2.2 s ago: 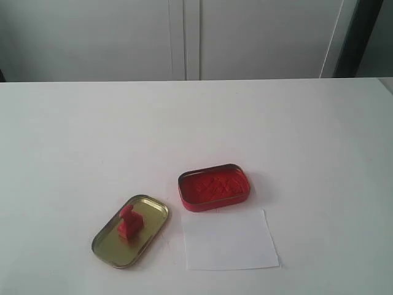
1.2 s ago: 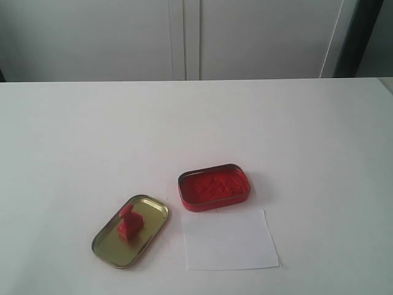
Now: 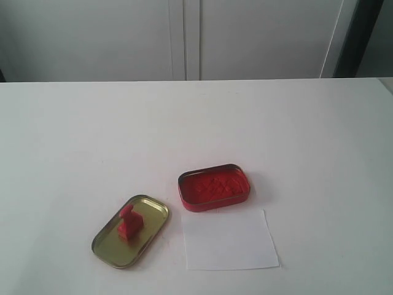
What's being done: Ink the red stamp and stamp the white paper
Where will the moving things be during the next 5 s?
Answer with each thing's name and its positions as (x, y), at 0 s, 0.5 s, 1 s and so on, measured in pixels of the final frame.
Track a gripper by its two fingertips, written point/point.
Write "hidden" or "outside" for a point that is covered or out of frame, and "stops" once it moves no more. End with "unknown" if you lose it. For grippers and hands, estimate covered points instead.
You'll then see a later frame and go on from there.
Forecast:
robot's left gripper: outside outside outside outside outside outside (10, 189)/(13, 189) (71, 186)/(73, 187) (115, 191)/(117, 192) (124, 199)/(126, 200) (114, 200)/(134, 207)

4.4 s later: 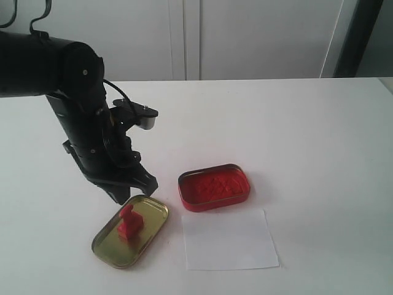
red stamp: (130, 224) (130, 224) (130, 224) (130, 224) (129, 224) (127, 224) (129, 217) (137, 195) (153, 172) (186, 173) (205, 177)
robot's left gripper: (124, 199)/(126, 200) (115, 195)/(136, 203) (118, 195)/(137, 203) (119, 210)/(139, 218) (120, 218)/(139, 226) (124, 221)/(134, 225) (125, 215)/(135, 219) (132, 194)/(141, 198) (148, 167)/(157, 171) (180, 167)/(189, 171) (208, 175)/(217, 179)

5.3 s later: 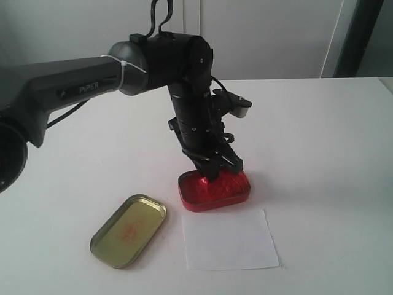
red ink pad tin: (214, 187) (214, 187) (214, 187) (214, 187) (214, 187) (214, 187) (212, 188) (210, 187) (210, 182) stops
robot's left gripper: (210, 174)/(218, 179) (208, 172)/(216, 178) (207, 183)/(215, 188) (206, 185)/(214, 191) (205, 185)/(213, 191) (206, 182)/(213, 188) (204, 181)/(212, 187) (204, 181)/(211, 187) (203, 170)/(211, 176) stops

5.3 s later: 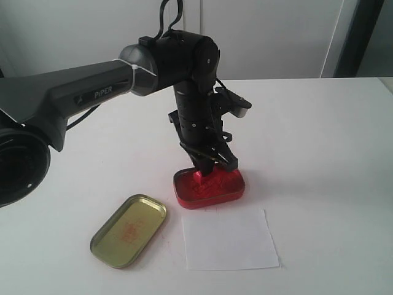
red stamp: (206, 170) (214, 169) (232, 182) (232, 196) (227, 209) (222, 222) (216, 230) stops
robot's left gripper: (204, 169)/(212, 174) (206, 162)/(214, 168) (233, 177)/(241, 185) (222, 195)/(229, 204) (220, 212)/(228, 221) (222, 217)/(230, 226) (216, 226)/(223, 235) (217, 230)/(225, 239) (216, 234)/(224, 242) (216, 237)/(224, 246) (216, 237)/(224, 246)

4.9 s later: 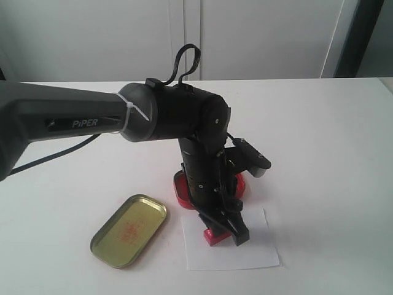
red stamp: (217, 230) (217, 231) (218, 231) (219, 231) (222, 226) (223, 222) (224, 209) (216, 185) (209, 166) (190, 155) (160, 146)
robot's left gripper: (216, 238)/(224, 246) (216, 238)/(223, 246) (218, 230)/(226, 239) (219, 229)/(226, 238) (223, 221)/(230, 229) (224, 219)/(231, 228) (222, 211)/(230, 220) (216, 178)/(226, 183) (206, 160)/(215, 161) (196, 154)/(203, 152) (156, 146)/(162, 142)

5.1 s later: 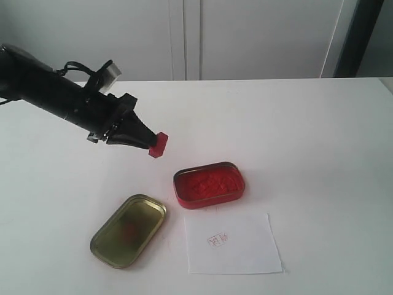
red stamp: (154, 144) (152, 164) (151, 171) (149, 174) (147, 174) (143, 176) (140, 177) stops
robot's left gripper: (153, 147)/(159, 143) (153, 167)/(159, 163) (152, 174)/(158, 170) (149, 177)/(155, 173) (144, 180)/(155, 173) (137, 184)/(154, 175) (109, 176)/(127, 171) (114, 174)/(116, 174) (86, 168)/(88, 168) (64, 172)/(67, 172) (41, 191)/(43, 191)

